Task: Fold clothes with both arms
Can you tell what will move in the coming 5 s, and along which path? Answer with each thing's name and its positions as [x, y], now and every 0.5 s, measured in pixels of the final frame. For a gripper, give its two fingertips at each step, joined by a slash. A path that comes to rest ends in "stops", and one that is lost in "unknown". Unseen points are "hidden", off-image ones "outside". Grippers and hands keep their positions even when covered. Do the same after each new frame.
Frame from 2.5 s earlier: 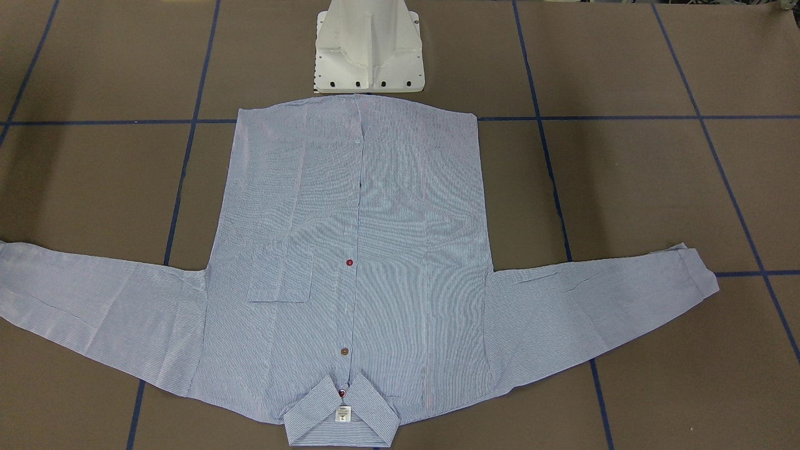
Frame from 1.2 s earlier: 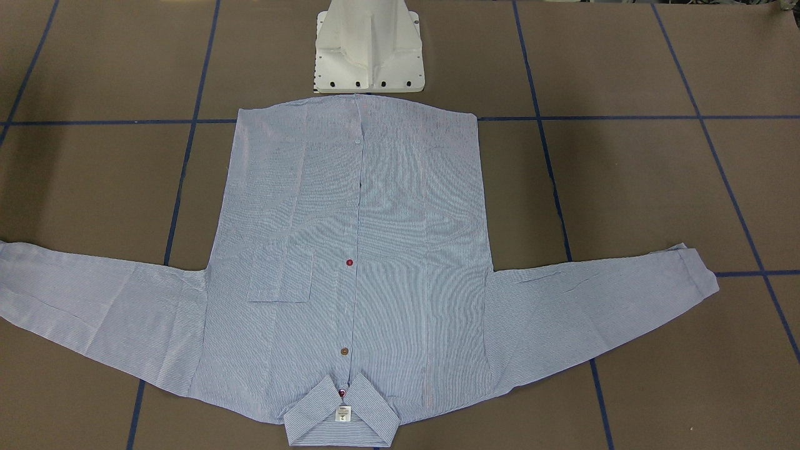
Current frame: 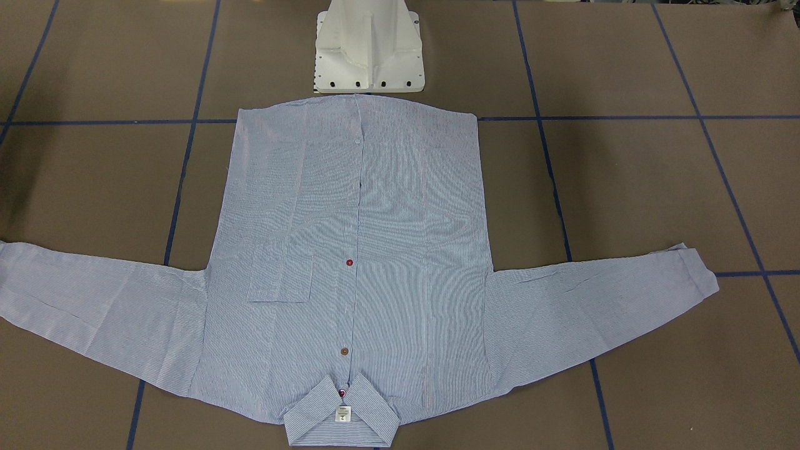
light blue striped shirt: [352, 275] [352, 275] [352, 275] [352, 275] [352, 275] [352, 275] [352, 275] [361, 275] [369, 274] [378, 274] [385, 273]
robot's right gripper: outside outside outside [5, 249]/outside [2, 250]/outside outside outside outside [34, 268]/[33, 268] [175, 255]/[174, 255] [305, 248]/[305, 249]

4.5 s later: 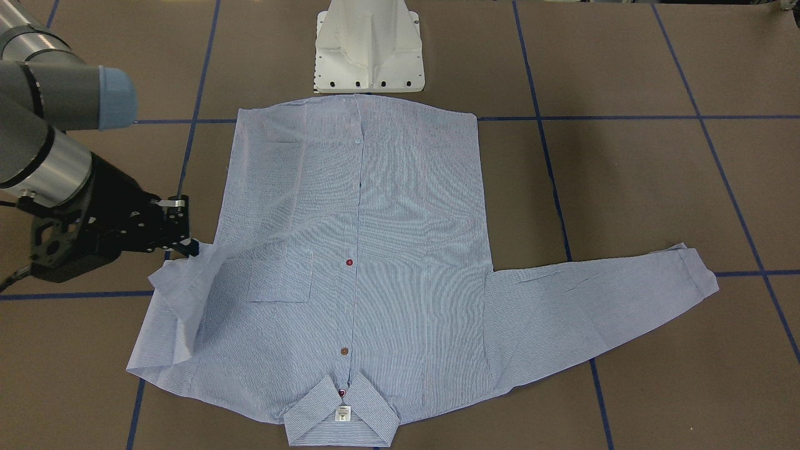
robot's left gripper: outside outside outside outside outside outside [795, 228]/[752, 225] [737, 239]/[702, 247] [715, 257]/[687, 267] [710, 261]/[692, 268] [706, 263]/[698, 266]
robot's right gripper: [190, 253]/[190, 253] [315, 250]/[314, 250] [366, 259]/[366, 260] [399, 271]/[399, 272] [468, 256]/[440, 270] [477, 244]/[430, 266] [411, 247]/[355, 260] [265, 244]/[204, 251] [190, 240]/[124, 252] stops

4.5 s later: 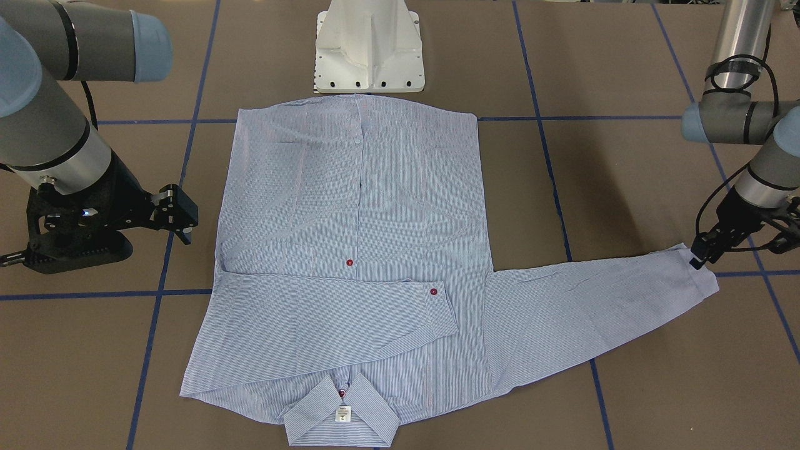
light blue striped shirt: [389, 271] [389, 271] [389, 271] [389, 271] [389, 271] [388, 271] [388, 271] [382, 271] [366, 269] [356, 267] [353, 266]
robot's left gripper: [710, 261]/[692, 267] [706, 264]/[698, 267] [705, 265]/[698, 267] [704, 265]/[696, 268] [700, 265]/[692, 268] [694, 266]/[694, 266] [685, 263]/[685, 264] [623, 262]/[623, 262] [511, 249]/[511, 249] [407, 261]/[406, 261] [353, 242]/[353, 242]
robot's right gripper: [187, 240]/[120, 252] [187, 240]/[120, 252] [185, 241]/[118, 253] [182, 242]/[116, 253] [181, 242]/[114, 253] [180, 242]/[114, 253] [175, 240]/[109, 251] [153, 230]/[88, 239] [123, 223]/[59, 231] [94, 219]/[29, 228] [90, 219]/[26, 228]

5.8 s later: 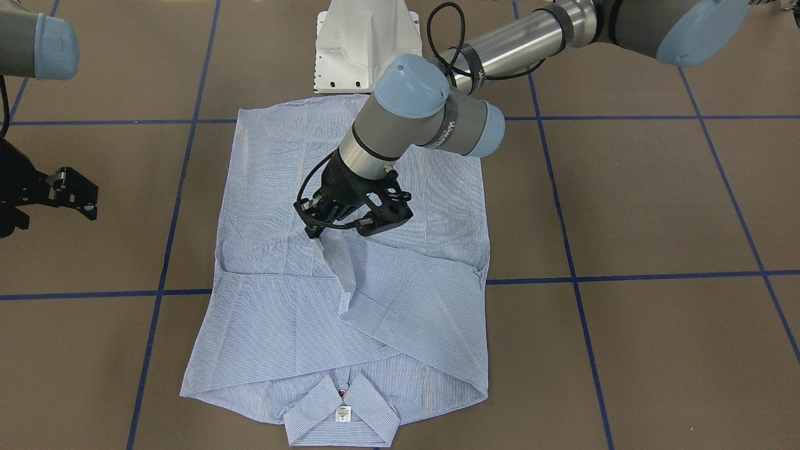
robot's left gripper: [310, 233]/[309, 234] [276, 190]/[249, 187] [315, 182]/[271, 178] [400, 180]/[355, 175] [465, 153]/[420, 149] [474, 144]/[429, 141] [474, 145]/[429, 142] [474, 144]/[430, 141] [475, 145]/[431, 142] [477, 146]/[432, 144] [498, 153]/[456, 155]
robot's right gripper: [93, 215]/[31, 224] [104, 209]/[44, 219] [108, 195]/[48, 205] [161, 158]/[110, 166] [222, 140]/[182, 140] [252, 124]/[215, 123] [259, 114]/[222, 115] [258, 112]/[231, 112] [252, 113]/[237, 113] [244, 114]/[244, 114] [248, 111]/[248, 111]

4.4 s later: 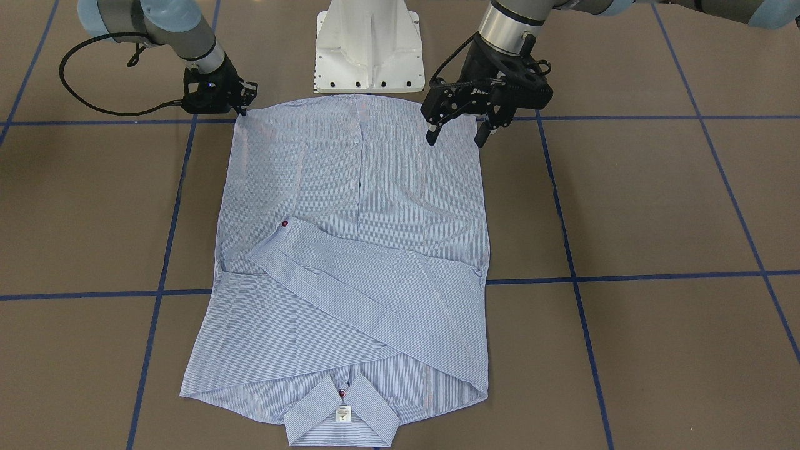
light blue striped shirt: [349, 265] [349, 265] [349, 265] [349, 265] [349, 265] [349, 265] [349, 265] [349, 265] [350, 263] [353, 258] [361, 245]
robot's left gripper: [476, 146]/[431, 143] [493, 152]/[450, 153] [495, 134]/[457, 140] [477, 112]/[445, 119] [478, 113]/[451, 119] [482, 118]/[458, 125] [480, 121]/[462, 126] [470, 123]/[469, 124] [470, 118]/[469, 118] [478, 102]/[478, 102] [478, 81]/[478, 82]
robot's right gripper: [244, 114]/[244, 114] [247, 113]/[246, 113] [254, 106]/[253, 106] [258, 107]/[258, 107] [256, 109]/[255, 109] [253, 109]/[253, 109] [252, 110]/[252, 110] [252, 110]/[251, 110] [249, 111]/[249, 111] [250, 104]/[250, 104] [254, 92]/[253, 92]

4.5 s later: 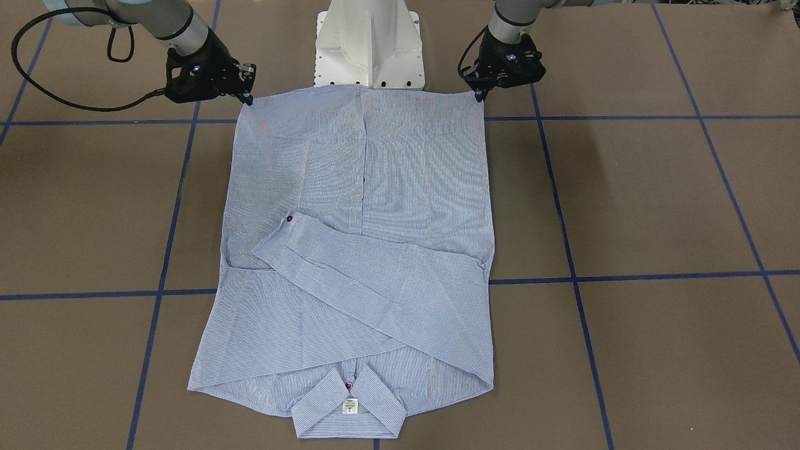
light blue striped shirt: [354, 257] [362, 243] [369, 229] [377, 215] [378, 222] [378, 230] [379, 239] [381, 249] [381, 256] [381, 261] [381, 266]
robot's left gripper: [479, 100]/[478, 100] [479, 79]/[478, 79] [476, 60]/[476, 60] [474, 33]/[473, 34] [474, 38]/[473, 38] [488, 82]/[488, 82] [511, 121]/[511, 121] [511, 145]/[510, 145] [525, 173]/[524, 173] [538, 203]/[537, 203] [538, 231]/[538, 231]
robot's right gripper: [251, 103]/[250, 103] [254, 90]/[253, 90] [255, 75]/[254, 76] [252, 56]/[252, 56] [250, 63]/[249, 64] [253, 107]/[252, 107] [243, 145]/[242, 145] [236, 175]/[235, 175] [240, 204]/[239, 204] [244, 241]/[243, 241] [239, 273]/[239, 273]

